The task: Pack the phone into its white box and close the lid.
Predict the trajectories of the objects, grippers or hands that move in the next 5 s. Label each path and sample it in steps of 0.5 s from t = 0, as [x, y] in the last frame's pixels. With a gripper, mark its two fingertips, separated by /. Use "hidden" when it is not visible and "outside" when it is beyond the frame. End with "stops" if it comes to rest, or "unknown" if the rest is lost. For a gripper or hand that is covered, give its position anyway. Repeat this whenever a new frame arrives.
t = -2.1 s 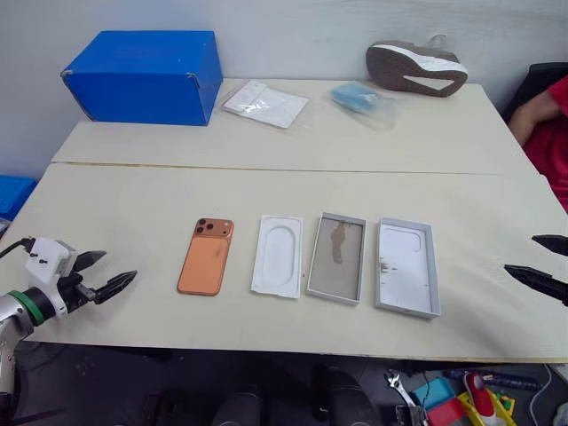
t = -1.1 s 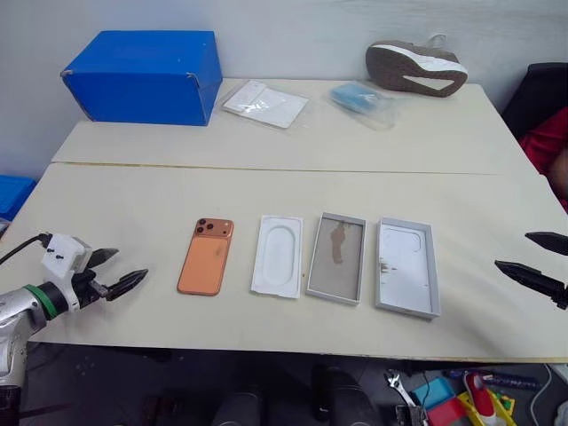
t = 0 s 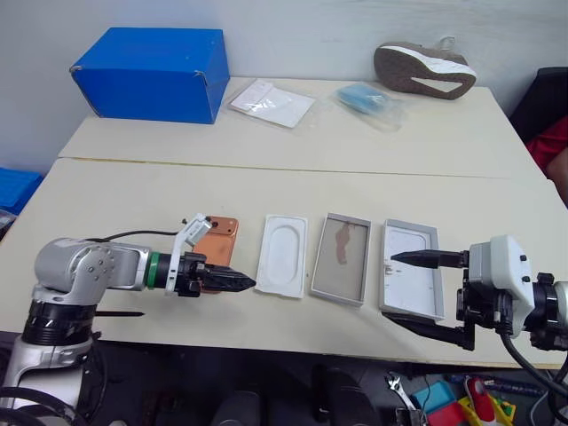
white moulded tray insert: [282, 255] [282, 255] [284, 255] [296, 241] [263, 238] [257, 239] [269, 232] [285, 225] [305, 233] [319, 241] [329, 247]
white box base with grey interior: [342, 259] [340, 258] [340, 258] [351, 259] [347, 258] [350, 259] [333, 255] [323, 253] stops
left gripper: [256, 283]/[250, 286] [270, 281]/[261, 286] [272, 285]/[267, 288] [273, 272]/[270, 275] [240, 273]/[237, 276] [235, 277]/[232, 280] [247, 270]/[243, 273] [262, 264]/[258, 266] [283, 268]/[279, 270] [300, 273]/[295, 275] [315, 275]/[310, 280]
right gripper: [390, 257]/[382, 312] [388, 264]/[375, 319] [389, 265]/[375, 319] [390, 265]/[376, 320] [352, 272]/[348, 318] [336, 296]/[335, 301] [320, 284]/[317, 302] [309, 272]/[303, 304] [344, 264]/[332, 307] [376, 264]/[360, 310] [401, 265]/[381, 311]

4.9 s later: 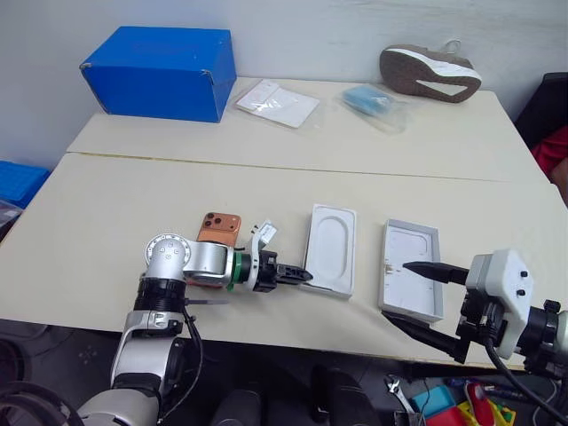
orange phone: [213, 250] [210, 250] [210, 250] [210, 250] [210, 250] [209, 250] [219, 250] [225, 254] [226, 250] [227, 248] [229, 243]
left gripper: [313, 277]/[309, 280] [319, 267]/[317, 280] [325, 258]/[307, 270] [299, 255]/[285, 263] [209, 256]/[201, 261] [191, 244]/[187, 248] [212, 247]/[199, 250] [225, 252]/[211, 255] [233, 255]/[223, 258] [235, 257]/[227, 260] [238, 261]/[233, 264]
right gripper: [402, 264]/[382, 311] [398, 265]/[376, 311] [395, 263]/[375, 308] [393, 259]/[373, 304] [351, 254]/[343, 289] [277, 264]/[276, 268] [256, 264]/[254, 268] [243, 265]/[241, 269] [243, 265]/[241, 269] [250, 254]/[248, 259] [265, 228]/[264, 235]

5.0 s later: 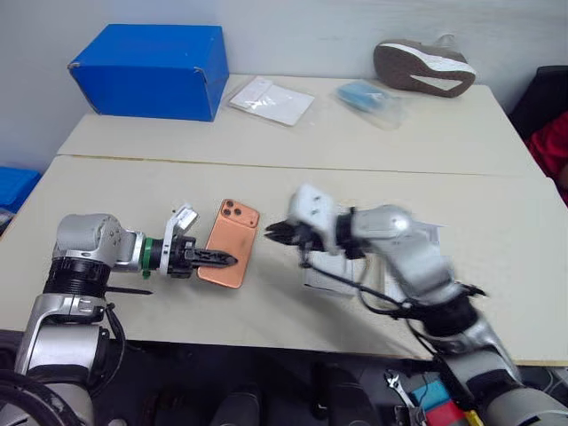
orange phone: [229, 243] [296, 233] [330, 245] [336, 247] [336, 247] [334, 248] [331, 248] [327, 248] [331, 249] [337, 252] [337, 252]
left gripper: [238, 261]/[233, 264] [305, 253]/[300, 256] [340, 262]/[334, 265] [348, 263]/[342, 266] [356, 260]/[342, 267] [367, 257]/[340, 269] [361, 263]/[335, 272] [353, 268]/[326, 274] [346, 271]/[328, 274] [333, 272]/[328, 272] [316, 249]/[311, 269]
right gripper: [265, 228]/[264, 235] [378, 249]/[362, 299] [397, 249]/[375, 293] [403, 246]/[377, 288] [400, 247]/[375, 289] [397, 247]/[372, 290] [394, 247]/[369, 290] [392, 247]/[366, 289] [392, 247]/[367, 288] [393, 248]/[367, 288] [409, 267]/[382, 305]

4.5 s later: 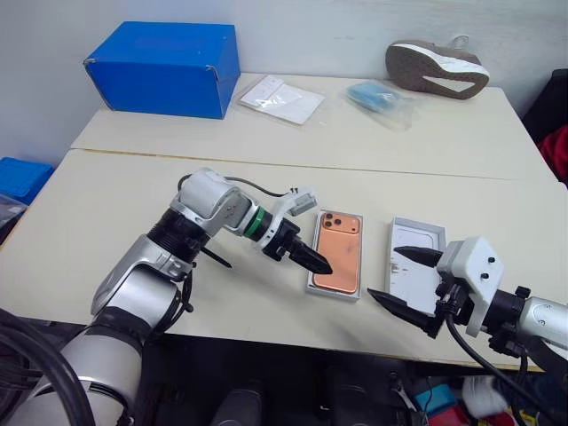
white box lid with orange phone picture: [418, 268] [417, 268] [416, 268] [416, 268] [414, 266] [377, 239] [337, 219] [294, 225] [289, 232] [289, 237] [291, 238]
left gripper: [333, 272]/[328, 272] [316, 249]/[311, 269] [300, 226]/[294, 266] [297, 219]/[291, 264] [297, 222]/[293, 268] [287, 229]/[283, 272] [269, 226]/[268, 267] [263, 227]/[263, 267] [263, 225]/[263, 265] [267, 225]/[267, 258] [279, 244]/[280, 252]
right gripper: [393, 248]/[367, 288] [409, 267]/[382, 305] [425, 285]/[398, 321] [411, 253]/[377, 265] [392, 259]/[381, 262] [364, 237]/[357, 239] [327, 217]/[323, 213] [290, 216]/[286, 211] [286, 220]/[283, 215] [287, 228]/[283, 223] [292, 232]/[288, 226]

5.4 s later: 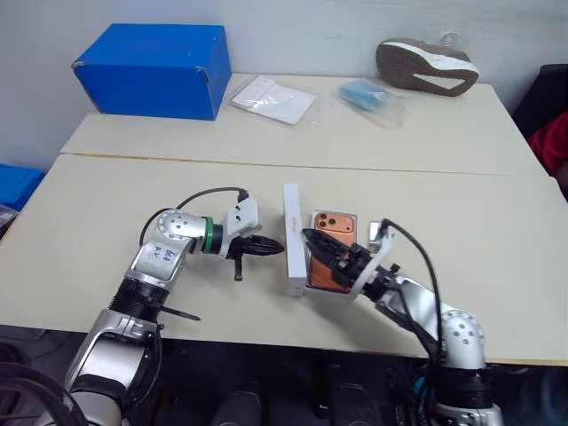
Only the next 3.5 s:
white box base with grey interior: [332, 255] [336, 255] [338, 256] [341, 256] stops
white box lid with orange phone picture: [295, 240] [316, 249] [329, 254] [337, 253] [346, 252] [348, 247] [347, 248] [343, 250]
left gripper: [284, 248]/[284, 250] [311, 242]/[311, 244] [316, 228]/[316, 230] [319, 226]/[318, 229] [321, 225]/[320, 228] [310, 230]/[309, 233] [337, 229]/[336, 231] [346, 220]/[346, 223]
right gripper: [306, 242]/[302, 230] [349, 267]/[347, 259] [372, 290]/[370, 286] [358, 293]/[356, 293] [344, 297]/[343, 299] [338, 291]/[337, 294] [348, 257]/[347, 261] [351, 247]/[349, 249]

